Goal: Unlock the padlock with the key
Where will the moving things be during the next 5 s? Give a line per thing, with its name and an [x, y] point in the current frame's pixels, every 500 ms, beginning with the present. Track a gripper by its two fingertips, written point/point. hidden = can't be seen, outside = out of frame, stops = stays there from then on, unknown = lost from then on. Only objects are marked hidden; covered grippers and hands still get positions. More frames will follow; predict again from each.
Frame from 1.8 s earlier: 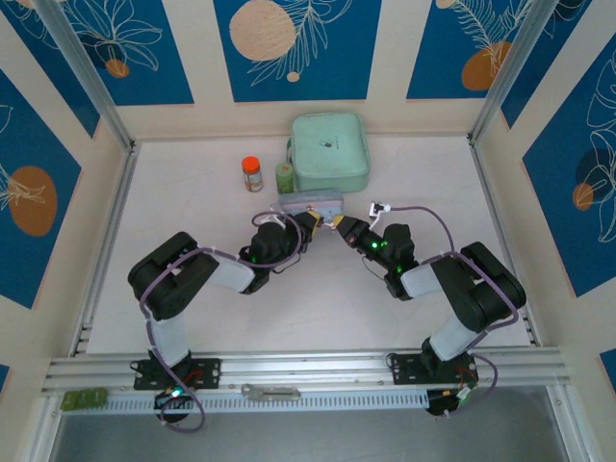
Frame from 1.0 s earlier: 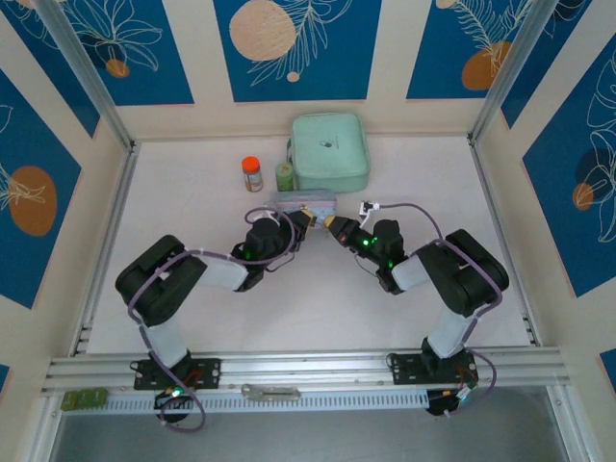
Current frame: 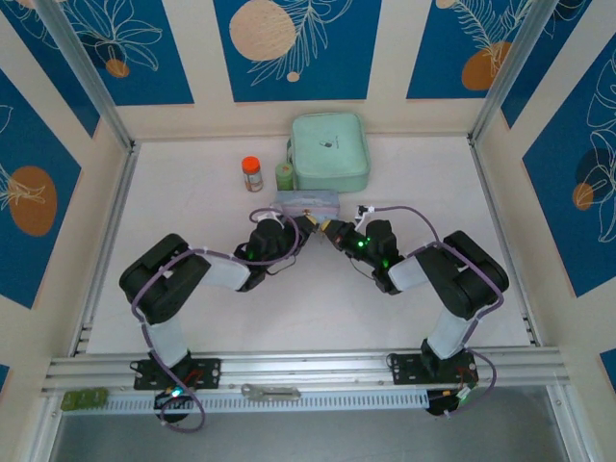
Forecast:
lavender tin box: [308, 208] [317, 214] [320, 214] [320, 212] [321, 212] [321, 211] [318, 211] [318, 211] [321, 215] stops
small dark padlock: [309, 222] [315, 225] [316, 226] [314, 229] [313, 231] [311, 230] [312, 228] [315, 225] [317, 232] [313, 250] [312, 253]
small silver keys on a ring: [320, 230] [321, 233] [321, 238] [318, 242] [317, 244] [313, 244] [316, 241] [321, 239] [322, 245] [315, 263] [314, 267]
robot's left gripper: [314, 224]/[315, 223] [318, 226]/[319, 225] [318, 230]/[319, 229] [317, 234]/[317, 233] [316, 234]/[317, 233] [316, 233]/[317, 231] [317, 231]/[318, 230] [320, 226]/[321, 225] [318, 235]/[319, 234] [307, 248]/[313, 244] [272, 240]/[286, 227]
robot's right gripper: [323, 224]/[323, 225] [323, 229]/[328, 231] [323, 240]/[329, 241] [316, 245]/[326, 240] [325, 252]/[334, 245] [322, 242]/[324, 240] [322, 241]/[322, 241] [321, 238]/[321, 238] [330, 237]/[337, 236] [335, 237]/[344, 237] [311, 250]/[324, 246]

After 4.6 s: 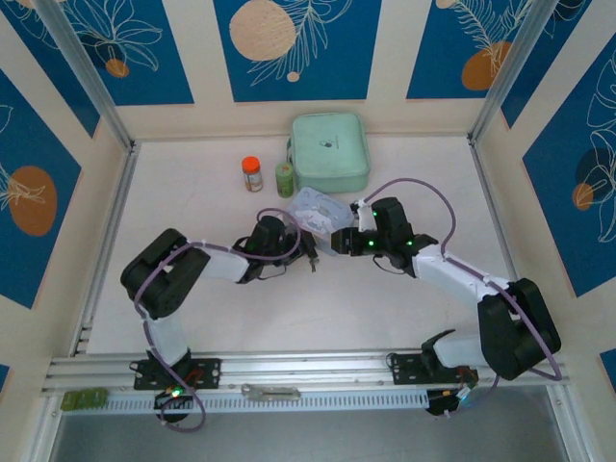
small dark padlock: [312, 253] [311, 253] [311, 253] [311, 252] [309, 249] [305, 239] [301, 228] [329, 240] [366, 255] stops
small silver keys on a ring: [314, 267] [314, 267] [314, 267] [314, 267] [313, 263] [308, 251] [302, 239] [329, 249] [369, 266] stops
robot's left gripper: [304, 250]/[314, 242] [262, 233]/[276, 219] [257, 233]/[269, 219] [257, 232]/[270, 217] [258, 234]/[270, 220] [259, 232]/[270, 219] [260, 230]/[271, 217] [244, 224]/[264, 207] [208, 215]/[238, 204] [171, 217]/[204, 206] [171, 218]/[206, 213]
robot's right gripper: [332, 240]/[342, 239] [302, 252]/[315, 246] [305, 256]/[320, 248] [311, 253]/[317, 250] [309, 245]/[310, 244] [300, 236]/[302, 235] [291, 225]/[292, 224] [336, 235]/[338, 234] [367, 257]/[369, 258] [368, 240]/[389, 246] [403, 217]/[426, 222]

